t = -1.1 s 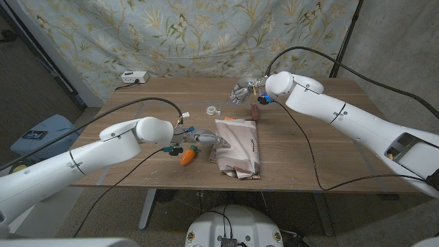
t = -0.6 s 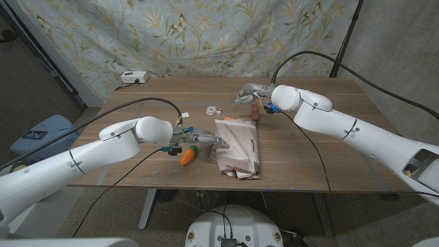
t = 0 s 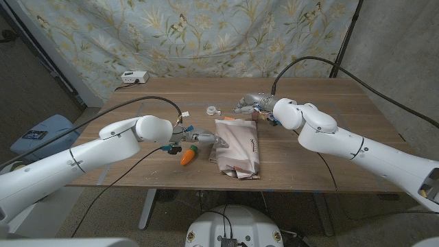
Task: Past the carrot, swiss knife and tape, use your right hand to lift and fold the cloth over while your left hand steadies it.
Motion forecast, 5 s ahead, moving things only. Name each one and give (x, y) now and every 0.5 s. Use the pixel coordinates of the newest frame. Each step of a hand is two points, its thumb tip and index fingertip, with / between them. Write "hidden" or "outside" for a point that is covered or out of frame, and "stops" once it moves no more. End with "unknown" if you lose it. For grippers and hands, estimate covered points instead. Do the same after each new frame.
right robot hand: (231, 112)/(235, 109) (231, 117)/(236, 114) (230, 122)/(236, 118) (229, 126)/(235, 123) (228, 128)/(235, 126) (229, 129)/(235, 127) (230, 128)/(236, 126) (232, 127)/(237, 126) (234, 133)/(240, 131) (236, 139)/(243, 136) (237, 145)/(245, 142)

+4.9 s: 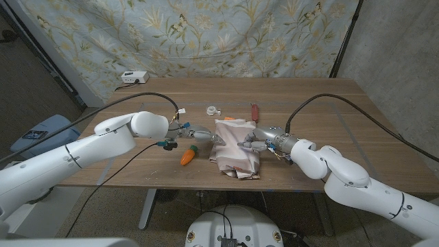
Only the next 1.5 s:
left robot hand: (214, 140)/(225, 144) (214, 139)/(225, 143) (212, 133)/(224, 135) (211, 125)/(223, 126)

